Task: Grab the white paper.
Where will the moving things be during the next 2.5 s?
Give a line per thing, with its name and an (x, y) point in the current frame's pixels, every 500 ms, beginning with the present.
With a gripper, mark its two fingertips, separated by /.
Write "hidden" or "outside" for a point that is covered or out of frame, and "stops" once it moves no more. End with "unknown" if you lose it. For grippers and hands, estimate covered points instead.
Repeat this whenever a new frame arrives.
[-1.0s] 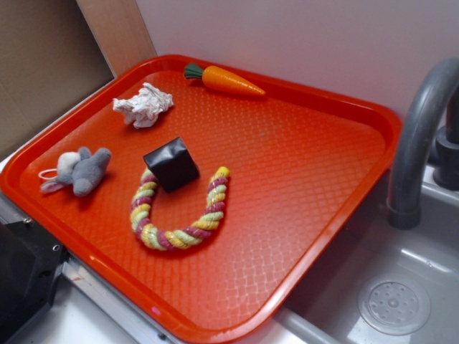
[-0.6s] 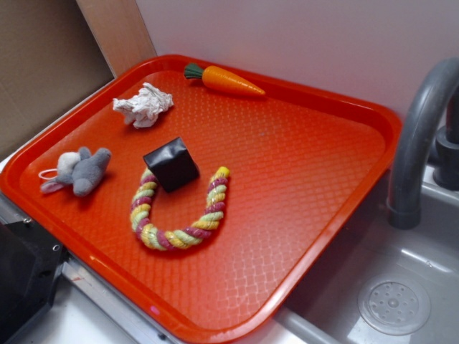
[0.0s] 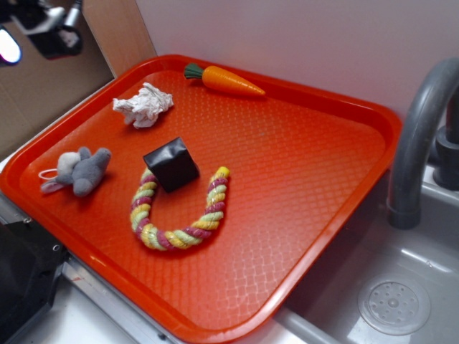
crumpled white paper: (144, 105) (144, 105) (144, 105) (139, 95) (129, 77) (122, 63)
robot's right gripper: (12, 52)/(61, 45) (79, 78)/(127, 65) (114, 102)/(159, 88) (131, 118)/(175, 106) (133, 106)/(158, 102) (91, 60)/(110, 65)

